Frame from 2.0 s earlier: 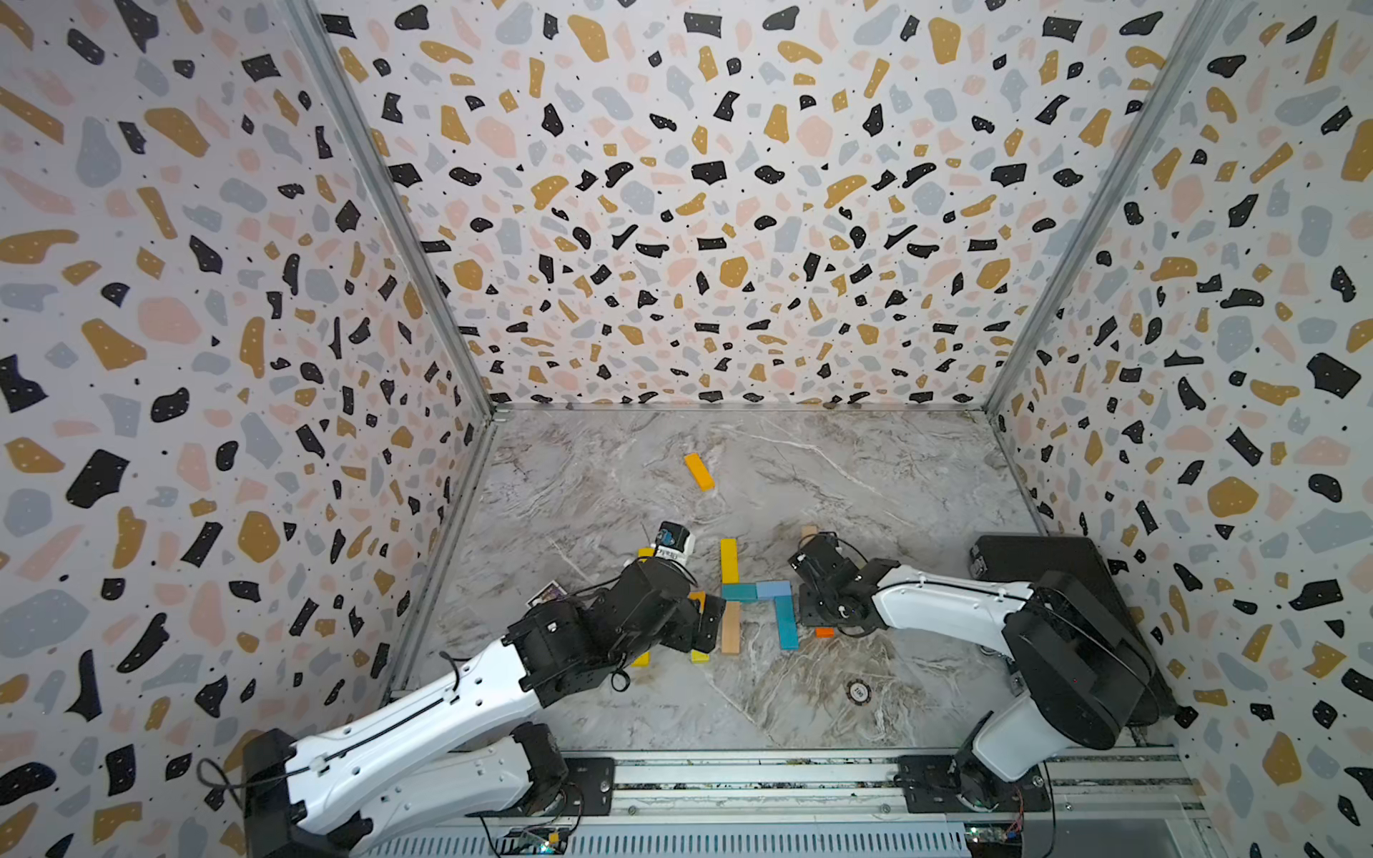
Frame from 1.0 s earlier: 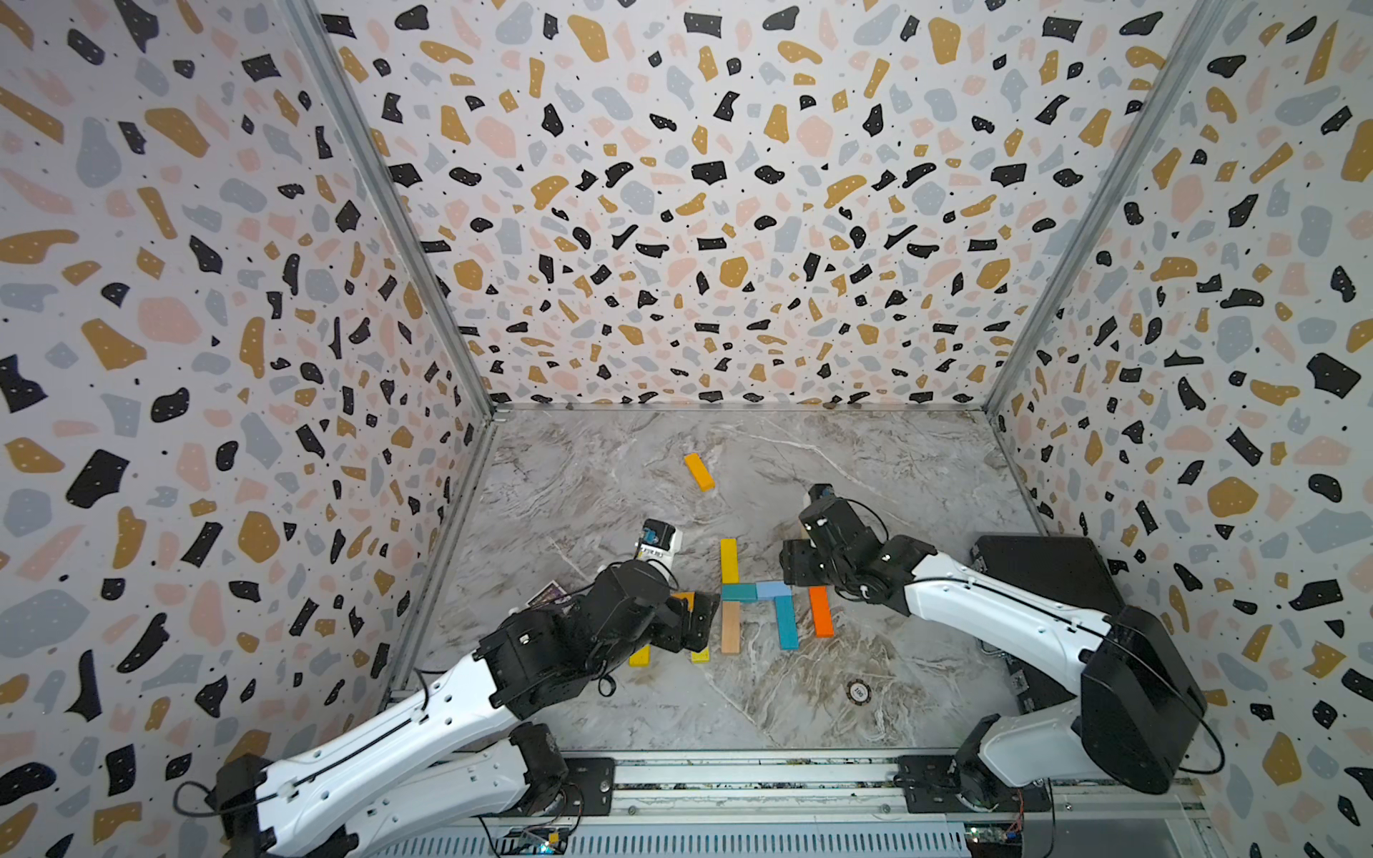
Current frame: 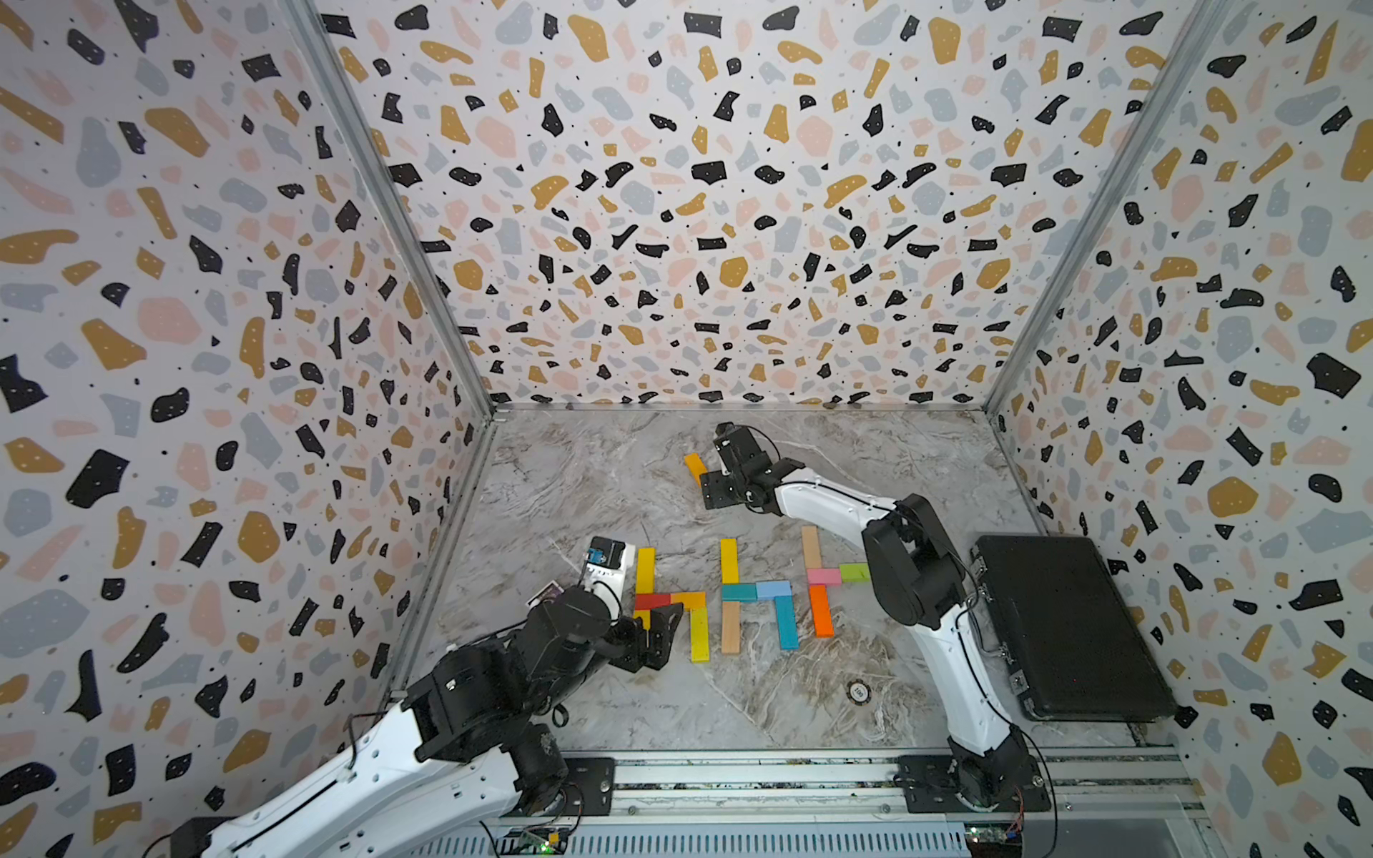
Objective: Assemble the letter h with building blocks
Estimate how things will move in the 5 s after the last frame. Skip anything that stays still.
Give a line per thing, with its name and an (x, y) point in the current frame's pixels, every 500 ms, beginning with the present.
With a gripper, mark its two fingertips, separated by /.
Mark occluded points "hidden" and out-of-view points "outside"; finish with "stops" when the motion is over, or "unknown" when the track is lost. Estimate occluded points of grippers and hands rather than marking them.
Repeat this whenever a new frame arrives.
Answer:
yellow-orange long block: (697, 470) (697, 470) (706, 470) (734, 457) (795, 523) (844, 586) (873, 622) (872, 615) stops
left gripper: (663, 667)/(680, 607) (665, 667)/(682, 607) (665, 667)/(682, 607) (667, 667)/(684, 609) (677, 669)/(695, 614) (688, 669)/(706, 615) (697, 666)/(715, 612) (705, 659)/(721, 606) stops
right gripper: (706, 506)/(701, 476) (689, 485)/(708, 472) (697, 483)/(717, 474) (732, 480)/(749, 472) (792, 544)/(809, 536) (839, 603)/(856, 598) (865, 634)/(883, 630) (862, 624)/(882, 620) stops

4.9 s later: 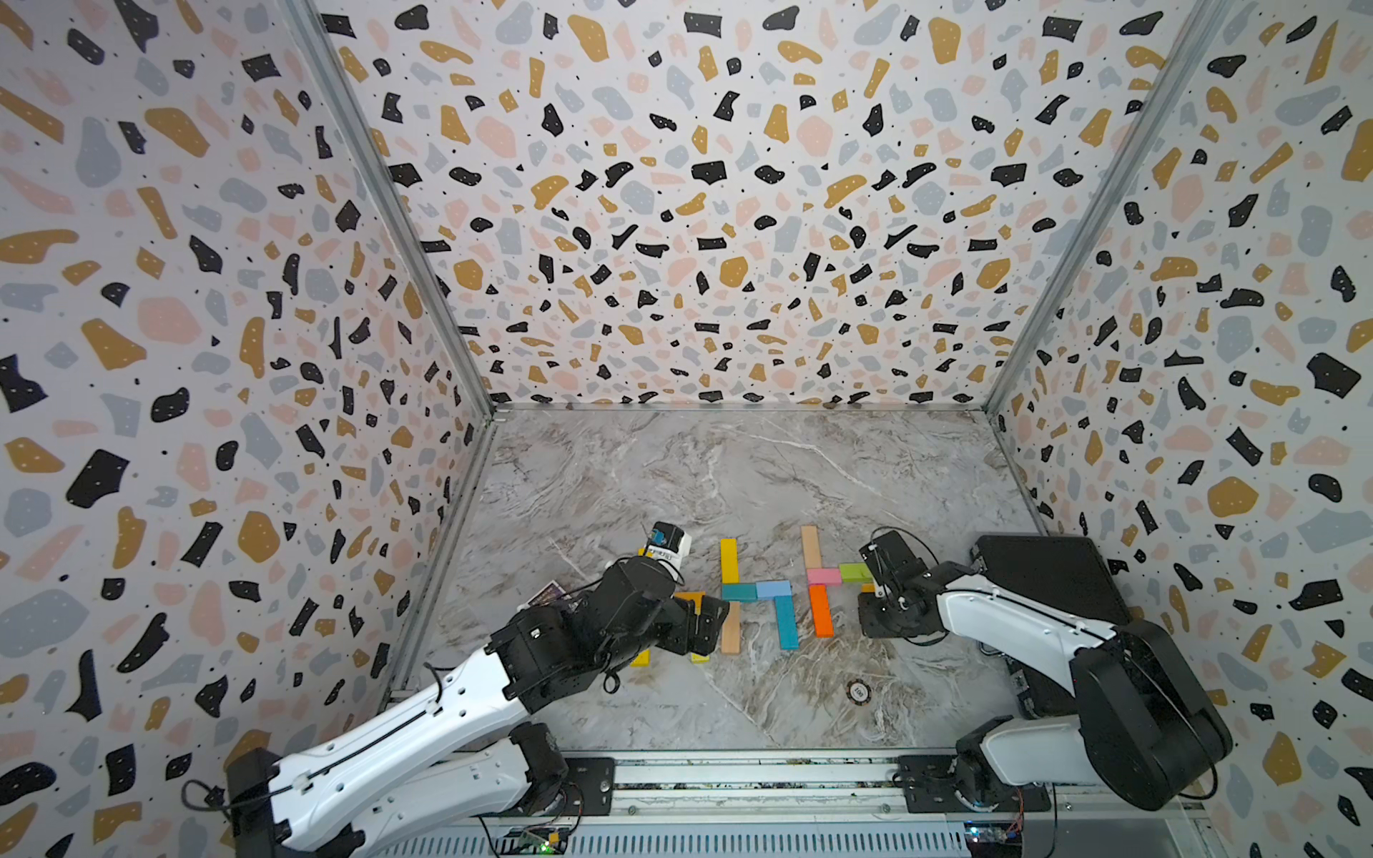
right gripper: (860, 616)/(882, 611) (858, 616)/(884, 611) (856, 612)/(886, 608) (847, 613)/(867, 593) (842, 623)/(857, 597) (841, 634)/(854, 606) (841, 624)/(854, 596) (843, 619)/(858, 593) (809, 639)/(828, 613) (789, 650)/(809, 622) (785, 643)/(802, 618)

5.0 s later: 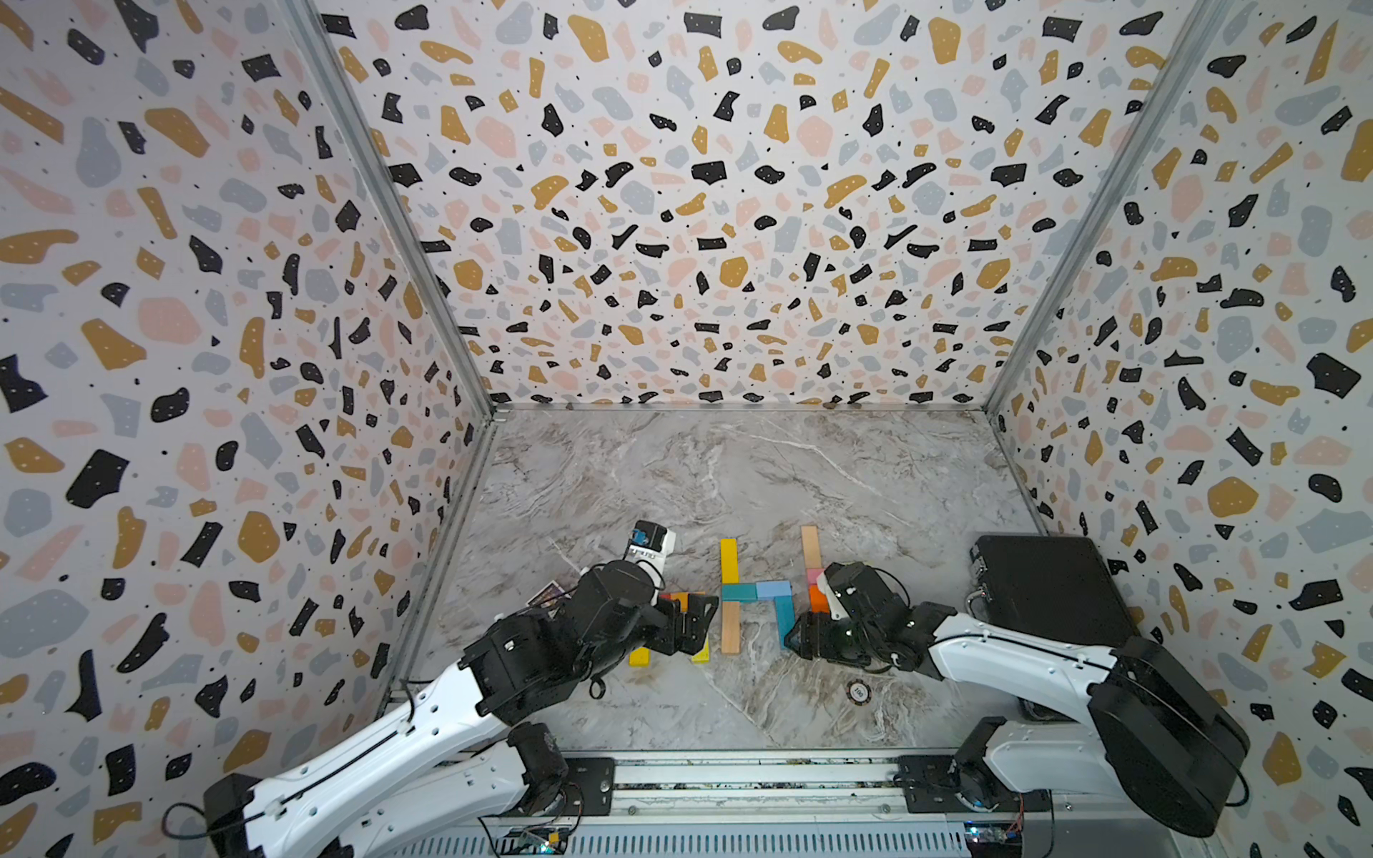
left gripper: (699, 654)/(717, 598) (699, 654)/(717, 598) (697, 654)/(714, 598) (658, 586)/(651, 554) (619, 518)/(587, 509) (601, 516)/(559, 517) (597, 559)/(554, 561) (589, 563)/(542, 565) stops
right gripper: (785, 643)/(802, 618) (785, 639)/(802, 613) (785, 637)/(802, 611) (810, 612)/(820, 584) (835, 587)/(838, 556) (847, 577)/(847, 544) (851, 577)/(849, 543) (867, 570)/(873, 537) (903, 565)/(903, 538) (906, 552)/(907, 522) (909, 568)/(913, 539)

